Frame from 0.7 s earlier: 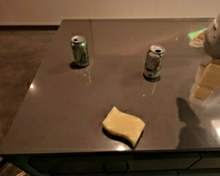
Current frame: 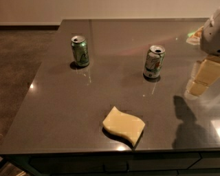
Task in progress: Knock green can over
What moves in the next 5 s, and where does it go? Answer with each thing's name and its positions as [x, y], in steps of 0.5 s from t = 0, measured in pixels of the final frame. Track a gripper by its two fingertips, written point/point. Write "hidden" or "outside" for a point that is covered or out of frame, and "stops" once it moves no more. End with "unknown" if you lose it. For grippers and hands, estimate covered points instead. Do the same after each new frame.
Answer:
robot gripper: [189, 96]/[188, 41] [163, 83]/[169, 35] [137, 70]/[151, 28] [113, 60]/[131, 24] [97, 59]/[115, 24] [84, 57]/[102, 25] [73, 59]/[91, 28] [67, 59]/[85, 29] [65, 58]/[82, 31] [68, 55]/[82, 34] [74, 50]/[81, 39]

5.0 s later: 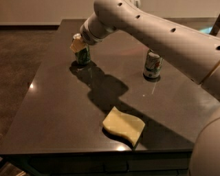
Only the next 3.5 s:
green can: [82, 49] [85, 45] [89, 41] [97, 50] [102, 60] [103, 67] [102, 68] [87, 80]
robot gripper: [74, 50]/[81, 39] [77, 47]/[84, 36] [80, 43]/[87, 32] [90, 54]/[95, 42] [96, 64]/[100, 51] [98, 71]/[101, 58] [98, 74]/[100, 61] [97, 84]/[99, 56]

